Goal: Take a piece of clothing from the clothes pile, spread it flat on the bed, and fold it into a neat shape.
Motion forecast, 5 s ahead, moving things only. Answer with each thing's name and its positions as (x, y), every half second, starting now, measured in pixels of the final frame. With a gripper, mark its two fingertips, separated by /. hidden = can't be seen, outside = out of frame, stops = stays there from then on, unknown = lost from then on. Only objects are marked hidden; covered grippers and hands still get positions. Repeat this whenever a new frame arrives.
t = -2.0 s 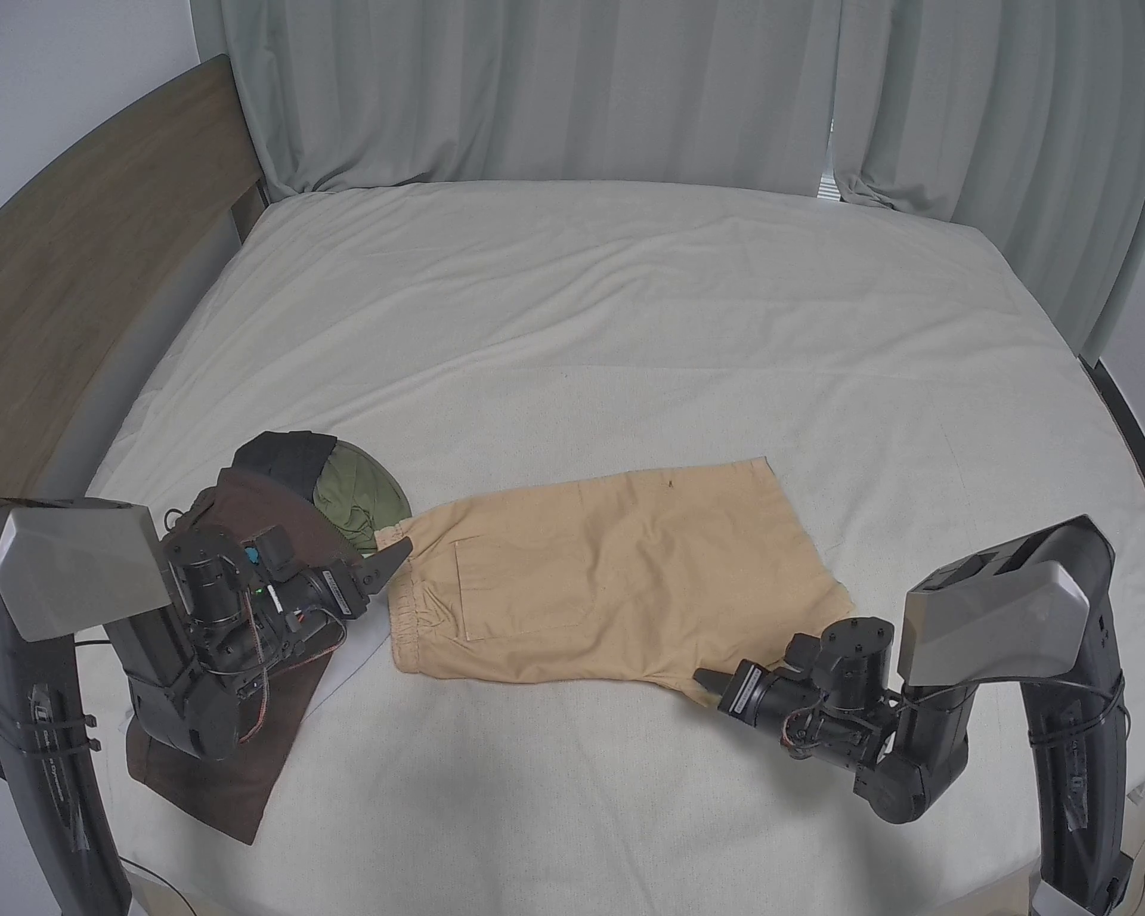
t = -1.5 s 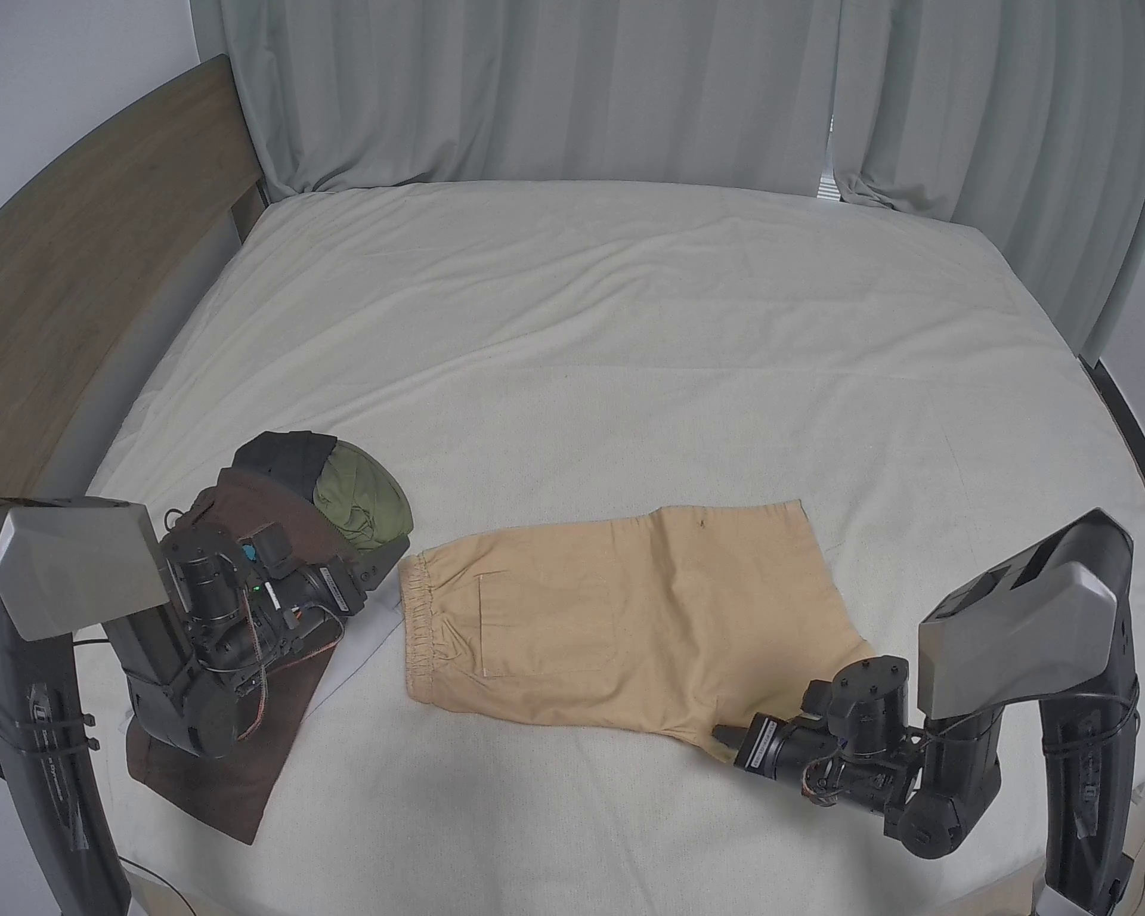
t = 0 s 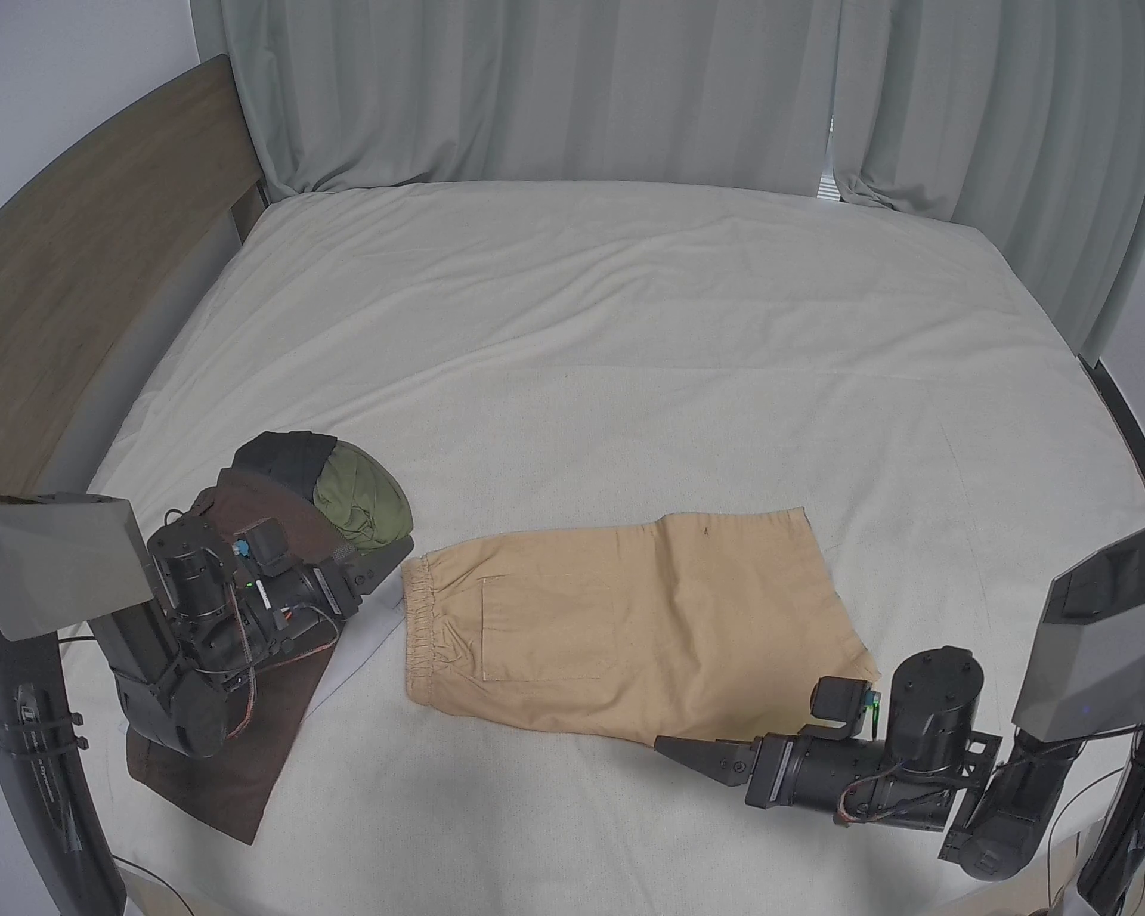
robot's left gripper: (352, 543)/(407, 540) (364, 550)/(416, 552) (383, 587)/(431, 593) (394, 623)/(440, 627) (405, 656)/(450, 658) (426, 684)/(471, 682) (436, 678)/(476, 658) (441, 659)/(478, 636) (440, 650)/(481, 625) (457, 657)/(465, 652) (452, 691)/(461, 688)
robot's right gripper: (660, 738)/(718, 741) (693, 678)/(738, 673) (728, 644)/(770, 643) (733, 639)/(775, 640) (732, 642)/(774, 642) (730, 645)/(772, 644) (728, 648)/(771, 645) (726, 651)/(770, 648) stops

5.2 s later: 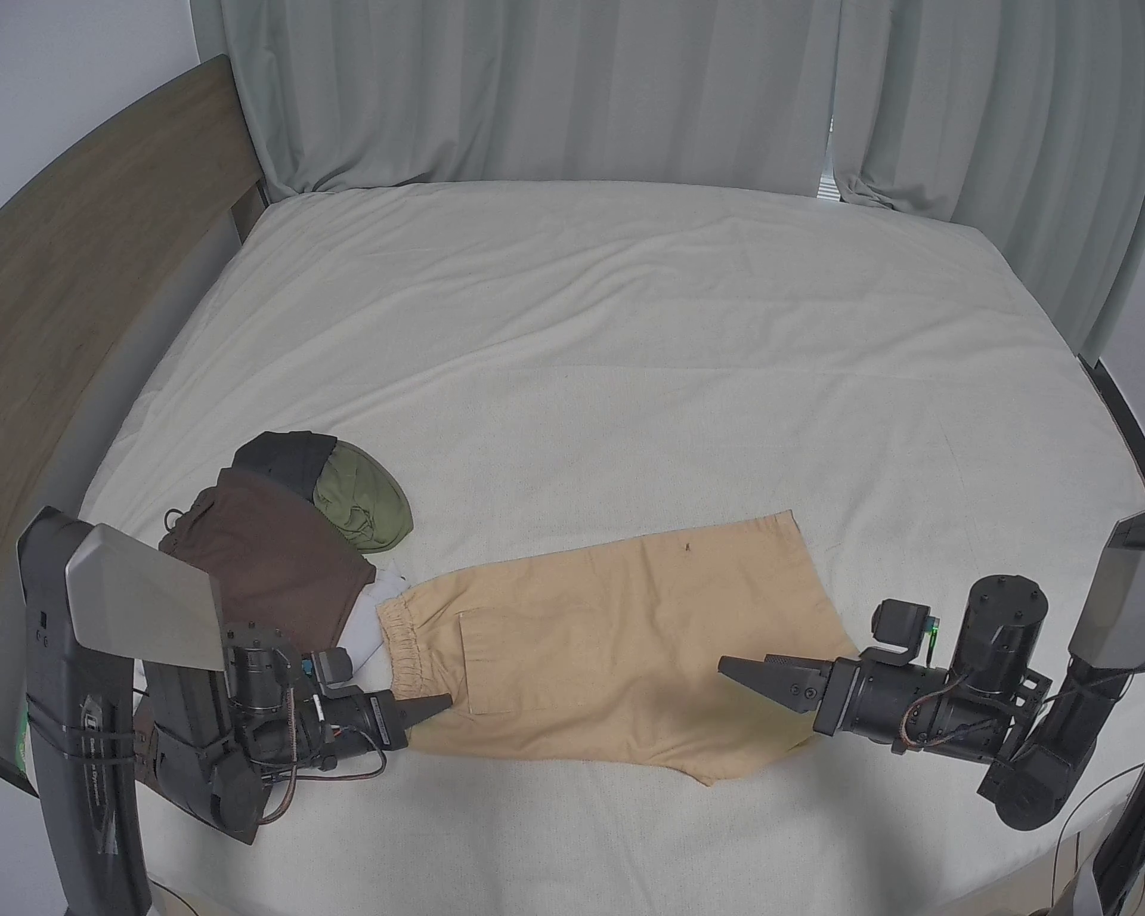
tan shorts: (630, 653) (603, 662) (591, 666) (579, 669) (567, 673) (578, 673) (598, 669) (615, 668) (632, 667) (642, 669) (650, 671)
robot's left gripper: (439, 700)/(449, 699) (406, 698)/(416, 698) (360, 677)/(370, 677) (340, 669)/(350, 669) (367, 651)/(377, 652) (424, 636)/(435, 639) (481, 624)/(492, 628) (522, 622)/(534, 626) (559, 617)/(570, 622) (608, 622)/(620, 626) (642, 635)/(654, 639)
robot's right gripper: (725, 658)/(770, 654) (724, 659)/(769, 655) (723, 661)/(768, 657) (722, 662)/(767, 658) (722, 662)/(767, 658) (723, 661)/(768, 657) (726, 658)/(770, 655) (728, 655)/(773, 653) (752, 634)/(795, 637) (768, 624)/(809, 631) (777, 622)/(820, 629)

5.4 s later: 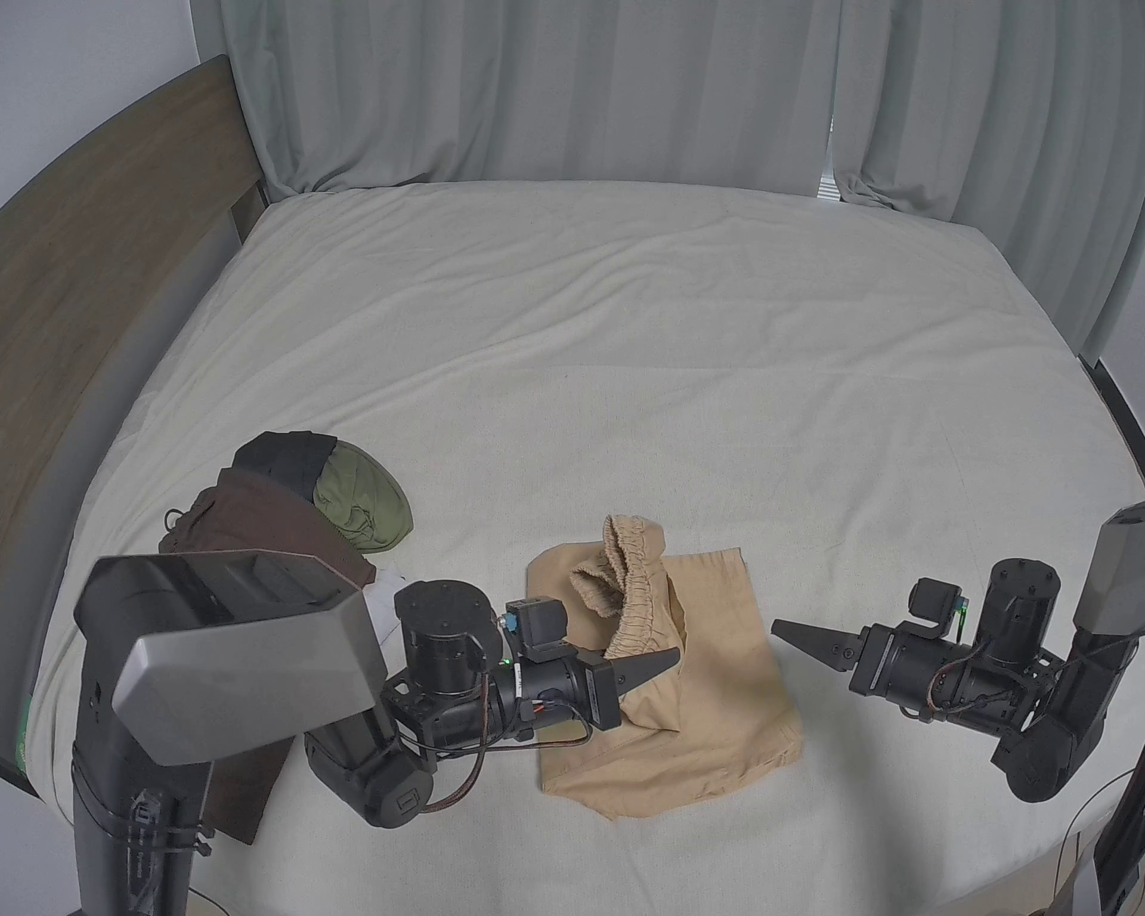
robot's left gripper: (662, 647)/(674, 651) (673, 661)/(684, 665) (656, 648)/(712, 668) (635, 624)/(698, 643) (558, 597)/(621, 614) (446, 564)/(502, 582) (364, 576)/(418, 611) (342, 590)/(394, 648) (338, 591)/(390, 650) stops
robot's right gripper: (778, 621)/(820, 628) (778, 618)/(820, 626) (776, 619)/(818, 627) (771, 627)/(814, 634) (766, 642)/(810, 648) (764, 660)/(809, 665) (762, 671)/(808, 675) (758, 700)/(807, 700) (750, 716)/(800, 718) (748, 726)/(798, 729) (707, 723)/(755, 740)

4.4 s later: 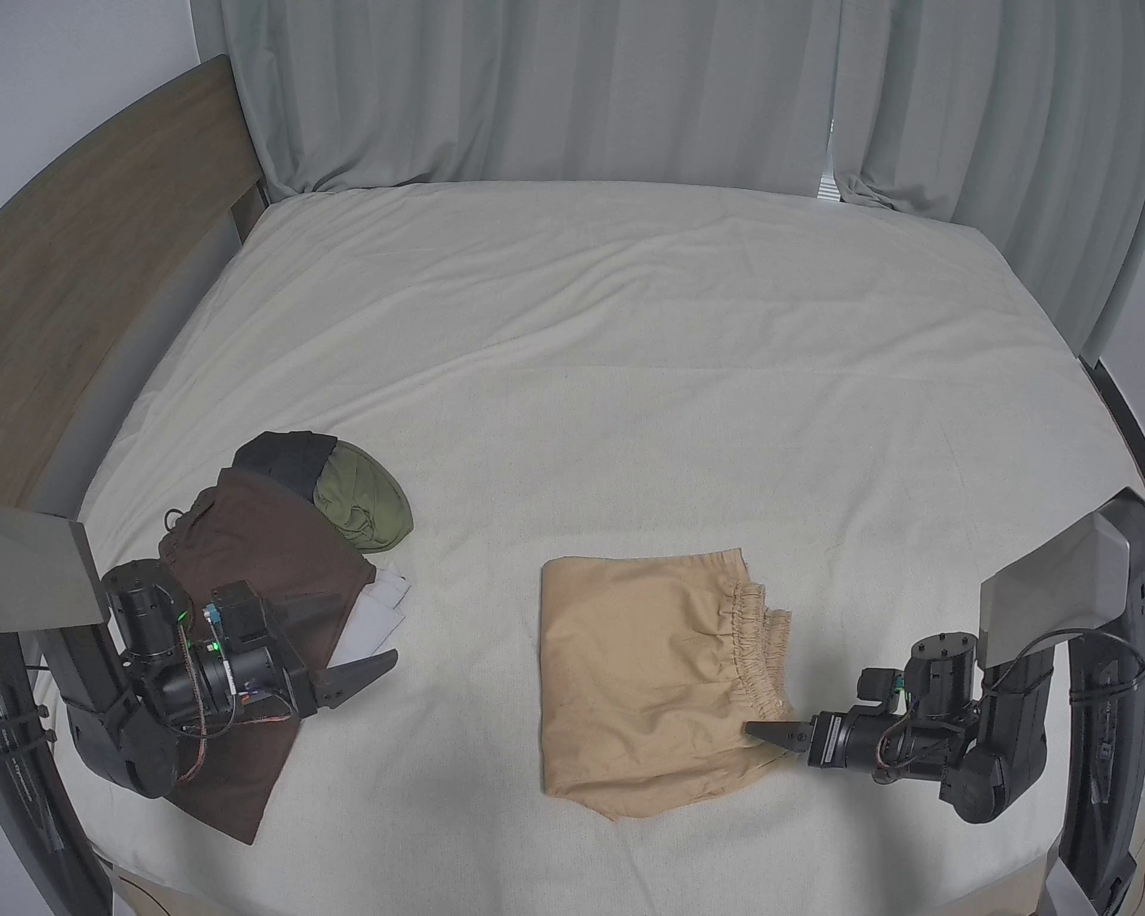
tan shorts: (662, 682) (662, 682) (660, 682) (658, 680) (652, 679) (644, 677) (634, 666) (630, 627) (642, 532) (651, 458) (639, 429)
robot's left gripper: (340, 594)/(392, 653) (342, 598)/(394, 656) (343, 601)/(395, 659) (349, 605)/(400, 665) (350, 606)/(401, 665) (354, 608)/(406, 672) (352, 591)/(404, 657) stops
robot's right gripper: (751, 723)/(801, 726) (717, 728)/(764, 743) (700, 707)/(748, 726) (720, 717)/(730, 721) (722, 718)/(728, 720) (711, 689)/(716, 691) (689, 656)/(695, 657) (692, 595)/(697, 597) (709, 477)/(711, 480) (721, 393)/(723, 396) (701, 368)/(702, 372)

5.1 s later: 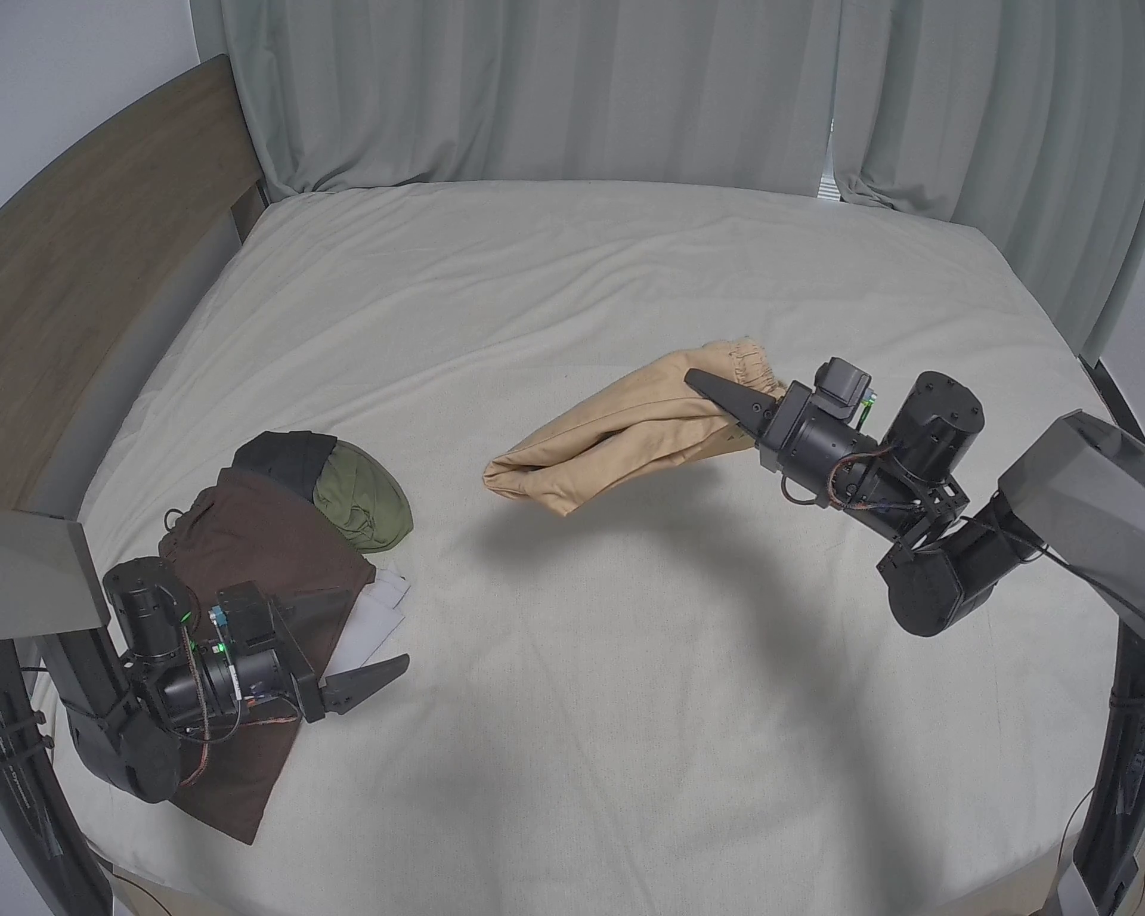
tan shorts: (635, 426) (628, 408) (621, 390) (614, 372) (623, 441) (626, 484) (628, 501) stops
robot's right gripper: (693, 371)/(695, 375) (670, 406)/(673, 409) (666, 375)/(668, 379) (661, 320)/(663, 325) (670, 392)/(672, 395) (678, 479)/(681, 482) (672, 532)/(674, 534) (668, 537)/(679, 547) (666, 564)/(693, 588) (655, 516)/(680, 542) (659, 436)/(681, 468)

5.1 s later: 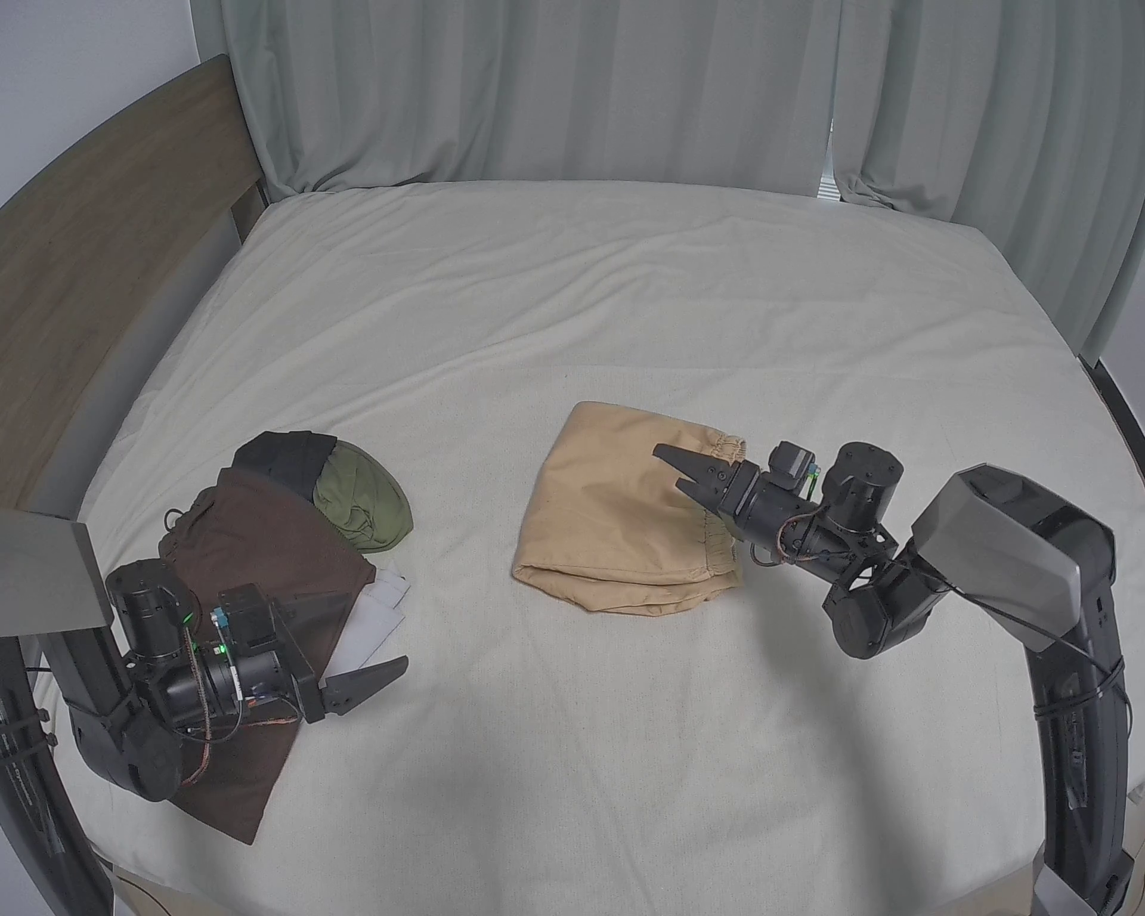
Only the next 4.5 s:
robot's left gripper: (351, 594)/(403, 659) (352, 596)/(404, 661) (355, 599)/(406, 667) (377, 612)/(425, 688) (465, 655)/(503, 770) (492, 734)/outside (329, 700)/outside (138, 731)/(208, 890) (52, 760)/(134, 808) (48, 765)/(128, 809)
robot's right gripper: (661, 446)/(682, 477) (672, 497)/(697, 523) (681, 491)/(705, 517) (744, 468)/(776, 476) (834, 525)/(875, 506) (963, 529)/(998, 489) (1066, 649)/(1089, 583) (1095, 741)/(1142, 677) (1084, 759)/(1141, 719) (1078, 767)/(1138, 722)

